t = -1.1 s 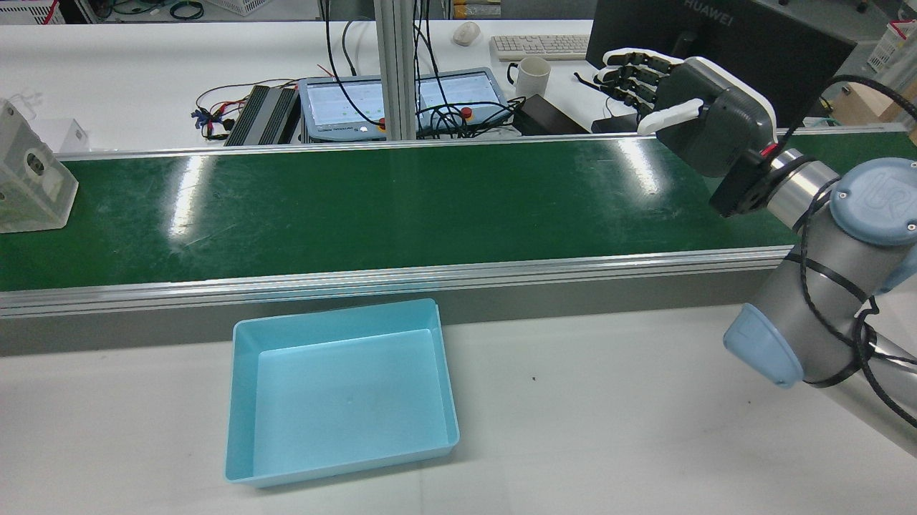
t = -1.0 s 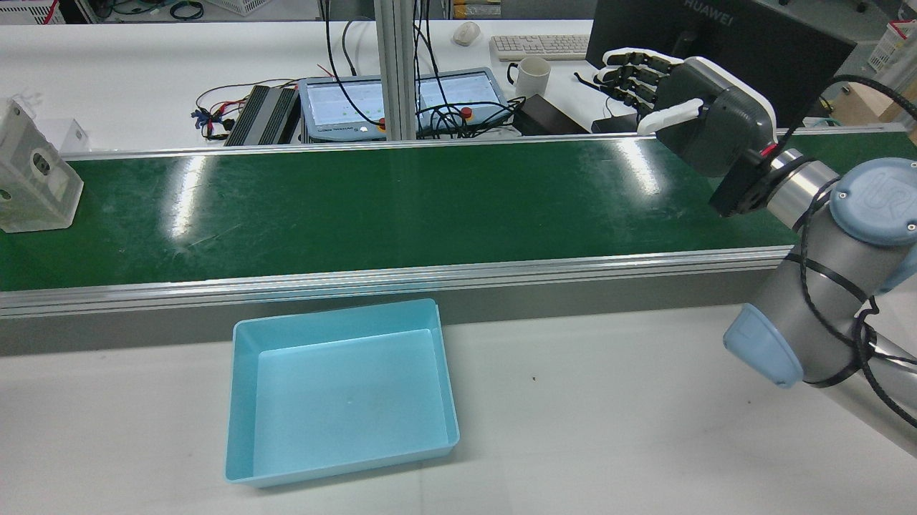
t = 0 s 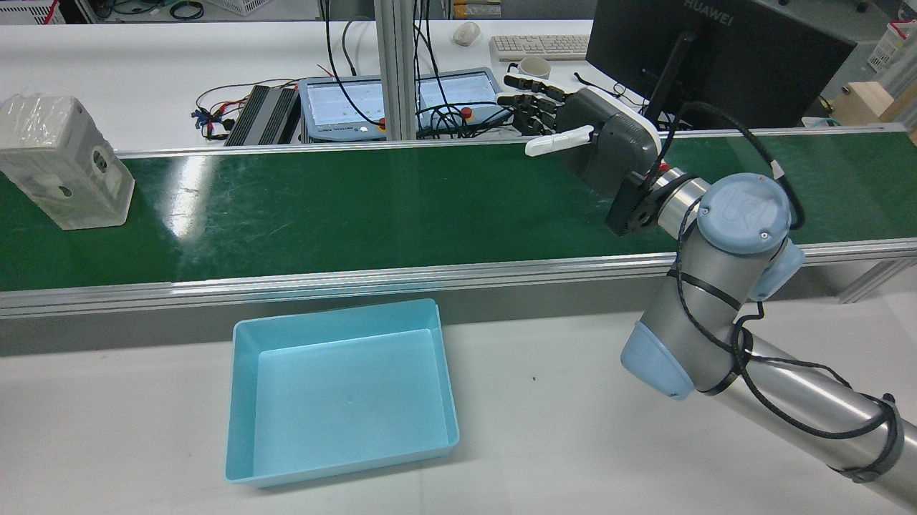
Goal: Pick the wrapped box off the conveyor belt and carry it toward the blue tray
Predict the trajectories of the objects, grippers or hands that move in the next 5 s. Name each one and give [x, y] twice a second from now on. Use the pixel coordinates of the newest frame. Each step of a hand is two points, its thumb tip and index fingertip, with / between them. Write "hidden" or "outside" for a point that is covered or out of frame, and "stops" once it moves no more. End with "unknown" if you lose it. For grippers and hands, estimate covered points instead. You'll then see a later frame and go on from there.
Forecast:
plastic-wrapped white box: [60, 162] [86, 161] [114, 159] [142, 158] [169, 157] [198, 156] [226, 155] [252, 154] [280, 152] [307, 151] [334, 150]
five-fingered robot hand: [527, 149]/[506, 79] [477, 160]/[463, 90] [459, 140]/[443, 71] [458, 120]/[440, 52] [453, 112]/[441, 45] [450, 119]/[437, 51] [460, 124]/[444, 57] [463, 133]/[449, 64] [458, 143]/[444, 72] [450, 149]/[436, 79] [442, 157]/[431, 85]

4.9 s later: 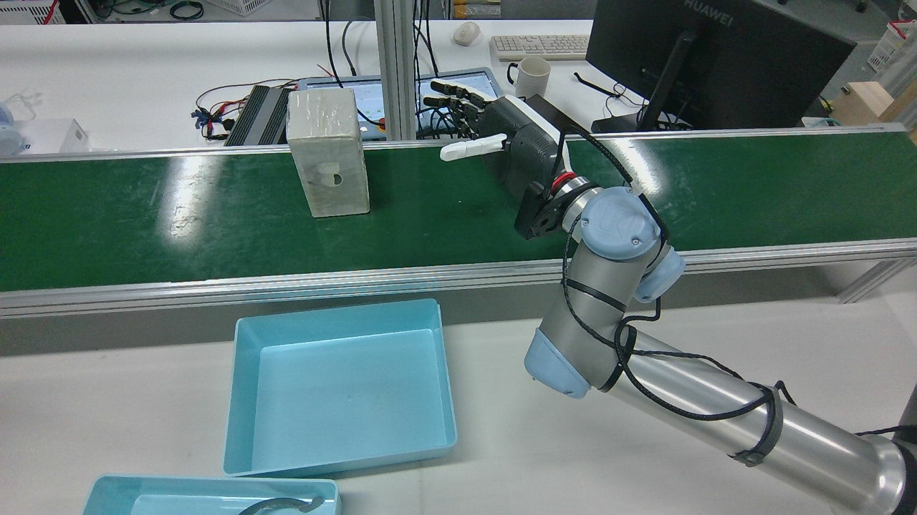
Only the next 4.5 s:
plastic-wrapped white box: [328, 150] [357, 149] [383, 149] [408, 147] [435, 147] [446, 145] [443, 133] [404, 174] [357, 246] [331, 291]
blue plastic tray: [211, 504] [224, 501] [295, 498] [327, 496] stops
five-fingered robot hand: [443, 153]/[431, 84] [437, 171]/[431, 89] [442, 172]/[439, 94] [445, 175]/[443, 96] [442, 174]/[444, 99] [434, 173]/[436, 112] [438, 158]/[436, 96] [398, 186]/[392, 123] [350, 258]/[340, 188] [324, 318]/[316, 237]

